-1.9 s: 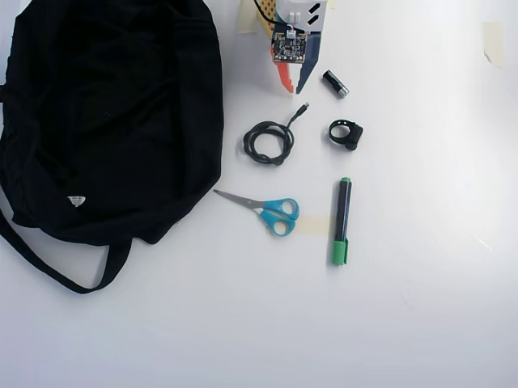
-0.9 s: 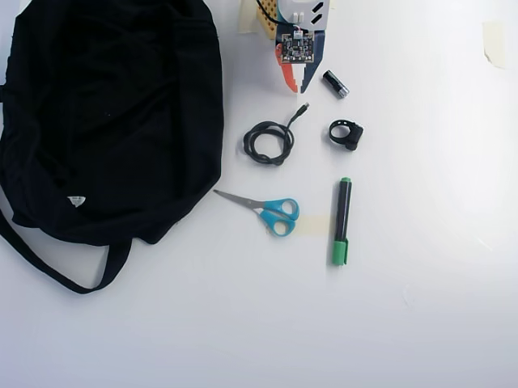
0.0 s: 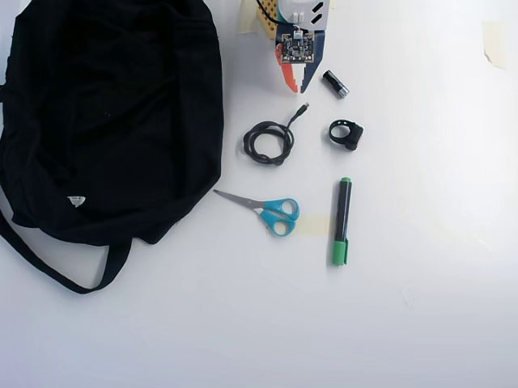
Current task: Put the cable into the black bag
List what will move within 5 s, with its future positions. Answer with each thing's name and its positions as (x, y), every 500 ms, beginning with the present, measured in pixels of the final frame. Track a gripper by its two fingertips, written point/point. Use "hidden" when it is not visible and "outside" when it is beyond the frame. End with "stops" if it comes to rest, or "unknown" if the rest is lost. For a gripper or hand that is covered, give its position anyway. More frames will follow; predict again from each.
gripper: (304, 89)/(304, 89) (306, 93)/(306, 93) (313, 109)/(313, 109) (327, 134)/(327, 134) (338, 173)/(337, 173) (333, 209)/(333, 209) (302, 218)/(302, 217) (311, 219)/(311, 219) (315, 195)/(315, 195) (308, 168)/(308, 168) (305, 145)/(305, 145)

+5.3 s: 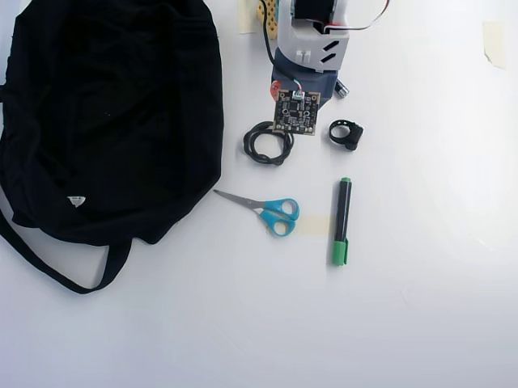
coiled black cable: (271, 141) (271, 141) (271, 141) (271, 141) (271, 141) (272, 140) (274, 139) (276, 138) (297, 132) stops
gripper: (305, 131)/(305, 131) (295, 122)/(292, 125) (279, 120)/(260, 133) (277, 141)/(258, 153) (284, 151)/(266, 165) (284, 151)/(267, 165) (284, 152)/(267, 166) (284, 152)/(270, 164) (284, 153)/(284, 153) stops

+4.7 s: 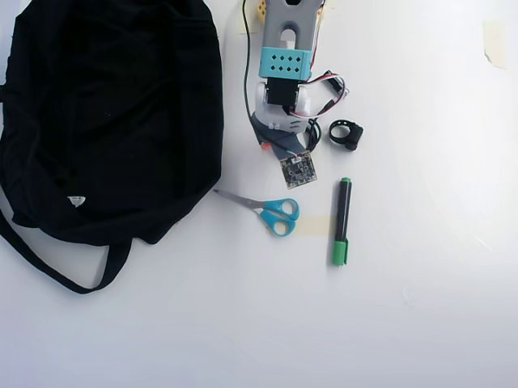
coiled black cable: (299, 132) (300, 132) (297, 130) (287, 129) (262, 128) (227, 123) (196, 108) (157, 84) (114, 56) (93, 65) (93, 65)
gripper: (287, 153)/(286, 153) (288, 150)/(288, 150) (289, 145)/(289, 145) (282, 134)/(282, 134) (261, 131)/(261, 131) (224, 124)/(224, 124) (195, 113)/(195, 113) (151, 85)/(151, 85) (78, 46)/(78, 46) (78, 48)/(56, 30) (190, 94)/(189, 94)

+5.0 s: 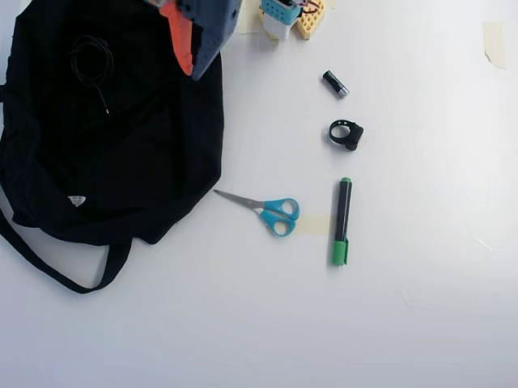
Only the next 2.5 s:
gripper: (190, 94)/(189, 94) (303, 81)/(303, 81) (307, 87)/(307, 87) stops

